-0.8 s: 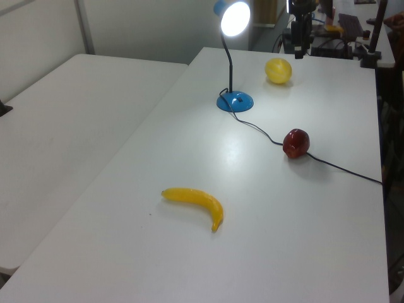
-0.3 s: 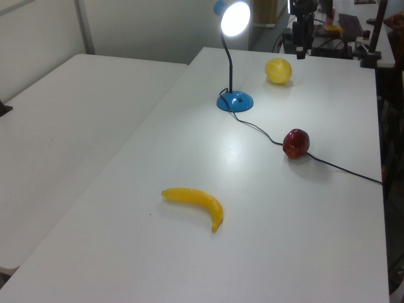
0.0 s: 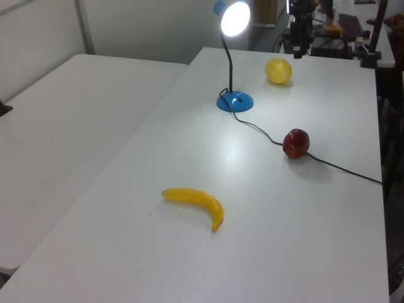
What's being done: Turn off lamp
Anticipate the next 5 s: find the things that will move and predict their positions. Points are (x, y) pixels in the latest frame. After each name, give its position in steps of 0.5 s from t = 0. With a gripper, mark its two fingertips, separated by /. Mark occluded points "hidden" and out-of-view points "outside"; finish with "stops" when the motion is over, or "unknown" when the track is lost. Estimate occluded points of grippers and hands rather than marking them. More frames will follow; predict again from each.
gripper: (305, 49)/(297, 58) (288, 51)/(285, 53) (273, 53)/(273, 53) (265, 69)/(265, 69) (257, 86)/(256, 86) (249, 91)/(249, 91) (247, 95)/(246, 95) (245, 96)/(245, 96) (244, 100)/(244, 100) stops

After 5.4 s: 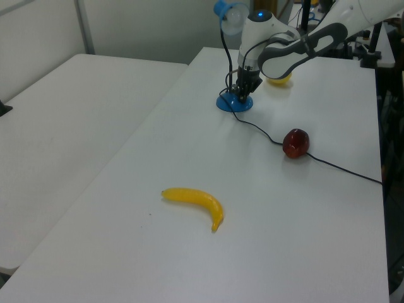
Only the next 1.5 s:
gripper: (243, 102)/(243, 102) (243, 101)/(242, 101) (250, 90)/(249, 91) (268, 79)/(268, 79)

